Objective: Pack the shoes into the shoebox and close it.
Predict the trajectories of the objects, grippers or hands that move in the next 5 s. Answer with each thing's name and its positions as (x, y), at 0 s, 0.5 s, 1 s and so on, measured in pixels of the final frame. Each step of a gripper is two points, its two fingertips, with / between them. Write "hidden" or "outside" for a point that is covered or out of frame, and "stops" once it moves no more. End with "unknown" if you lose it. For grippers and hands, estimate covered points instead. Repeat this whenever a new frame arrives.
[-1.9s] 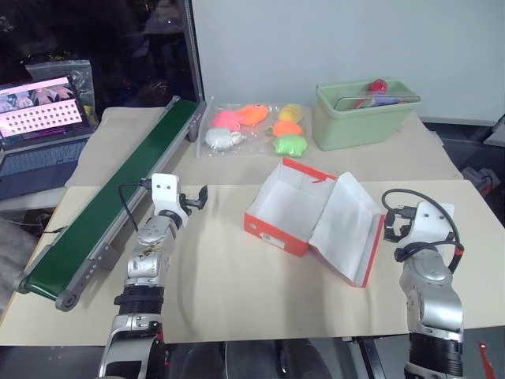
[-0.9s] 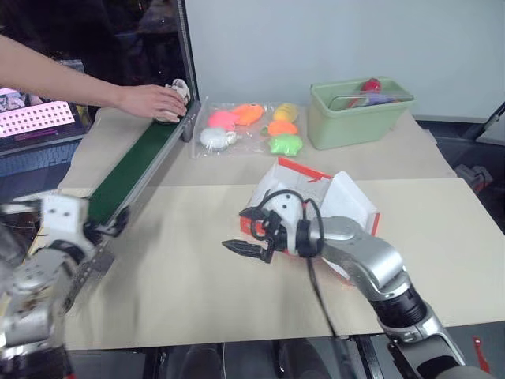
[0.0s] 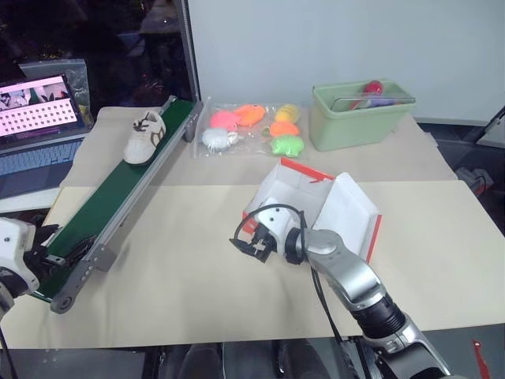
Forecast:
white sneaker with brown trim: (145, 138) (124, 164) (97, 197) (71, 227) (71, 200) (157, 170) (217, 160) (219, 148) (219, 141) (218, 139) (219, 133)
left gripper: (59, 226)/(96, 235) (58, 223)/(95, 234) (47, 227)/(88, 227) (49, 224)/(92, 244) (49, 202)/(84, 216) (133, 178)/(166, 190) (194, 169)/(229, 179) (196, 161)/(232, 169) (195, 156)/(233, 164) (193, 154)/(232, 161) (192, 152)/(234, 159)
right gripper: (230, 240)/(251, 224) (230, 238)/(251, 223) (230, 236)/(251, 222) (232, 232)/(253, 219) (234, 229)/(255, 217) (231, 196)/(253, 190) (228, 172)/(242, 175) (229, 155)/(238, 166) (225, 147)/(235, 159) (225, 144)/(234, 154) (229, 138)/(236, 149)

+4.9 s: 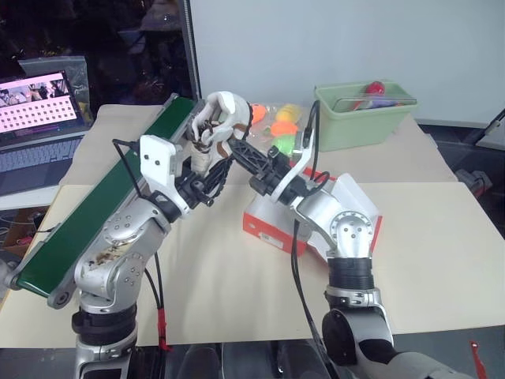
white sneaker with brown trim: (219, 133) (220, 132) (260, 158) (314, 200) (310, 217) (305, 221) stops
white sneaker with brown trim: hidden hidden hidden hidden hidden hidden hidden (180, 108) (163, 128) (143, 152) (121, 179)
left gripper: (191, 150)/(234, 156) (197, 160)/(237, 174) (214, 178)/(244, 203) (237, 198)/(252, 233) (241, 197)/(256, 233) (216, 177)/(240, 205) (151, 173)/(189, 190) (69, 189)/(122, 197) (67, 200)/(118, 210) (69, 206)/(117, 219) (75, 205)/(118, 217)
right gripper: (229, 141)/(236, 151) (232, 129)/(238, 141) (269, 152)/(276, 163) (317, 194)/(325, 203) (308, 203)/(316, 215) (300, 170)/(309, 183) (280, 177)/(291, 176) (250, 226)/(263, 201) (247, 230)/(259, 206) (245, 233)/(257, 209) (248, 235)/(259, 211)

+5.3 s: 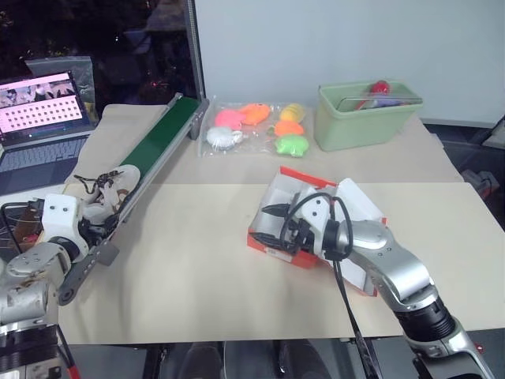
white sneaker with brown trim: (110, 195) (168, 180) (238, 162) (235, 149) (233, 142) (229, 138) (226, 137) (229, 139) (226, 139) (204, 144) (226, 148)
left gripper: (80, 205)/(117, 216) (136, 193)/(168, 204) (202, 179)/(234, 192) (199, 168)/(233, 181) (197, 163)/(231, 175) (194, 159)/(228, 171) (192, 159)/(226, 171) (195, 160)/(229, 172) (192, 159)/(227, 173) (172, 159)/(207, 174) (192, 163)/(226, 177)
right gripper: (250, 235)/(261, 209) (254, 204)/(263, 195) (257, 167)/(264, 178) (251, 155)/(257, 168) (246, 148)/(250, 162) (241, 145)/(246, 159) (237, 145)/(242, 158) (241, 145)/(245, 162) (254, 140)/(256, 162) (265, 130)/(264, 153) (232, 151)/(240, 166)

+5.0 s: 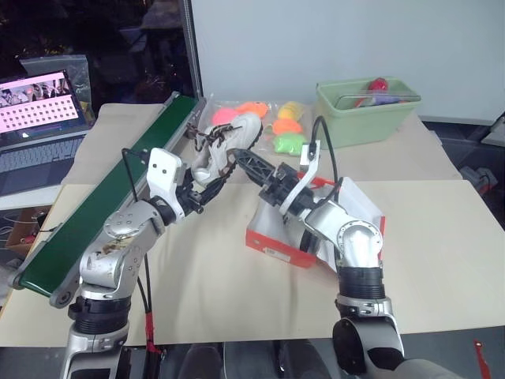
white sneaker with brown trim: (226, 148) (230, 144) (228, 140) (228, 138) (242, 133) (295, 128) (294, 180) (278, 207) (273, 210) (278, 218) (279, 221)
left gripper: (192, 163)/(226, 177) (195, 160)/(230, 174) (193, 158)/(229, 171) (193, 158)/(230, 171) (194, 157)/(235, 173) (212, 173)/(239, 196) (218, 179)/(241, 205) (221, 200)/(234, 236) (226, 194)/(238, 231) (228, 191)/(239, 230) (229, 190)/(240, 229)
right gripper: (232, 151)/(240, 166) (225, 157)/(234, 169) (224, 138)/(232, 155) (226, 141)/(233, 155) (239, 135)/(244, 148) (292, 130)/(297, 141) (294, 181)/(303, 185) (278, 207)/(287, 210) (274, 211)/(282, 211) (277, 224)/(284, 212) (267, 212)/(278, 208)

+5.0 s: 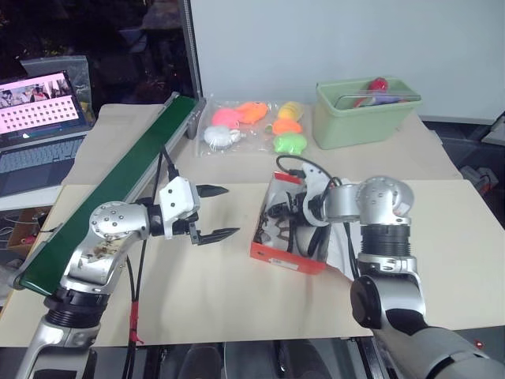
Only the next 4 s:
white sneaker with brown trim: (311, 226) (311, 226) (311, 226) (310, 223) (309, 215) (309, 208) hidden hidden hidden
white sneaker with brown trim: (279, 221) (279, 221) (279, 221) (280, 220) (285, 219) (290, 217) hidden hidden hidden
red shoebox with hinged lid: (320, 231) (320, 231) (320, 231) (322, 224) (329, 209) (335, 193) (310, 194) (307, 192) (303, 189)
left gripper: (229, 190)/(240, 229) (236, 202)/(244, 239) (244, 210)/(248, 247) (247, 209)/(250, 245) (247, 205)/(251, 241) (246, 201)/(252, 238) (243, 202)/(250, 237) stops
right gripper: (267, 212)/(278, 208) (297, 223)/(305, 220) (325, 275)/(332, 270) (330, 289)/(340, 292) (347, 250)/(361, 249) (365, 212)/(382, 207) (334, 174)/(336, 185) (311, 176)/(315, 174) (288, 178)/(294, 163)

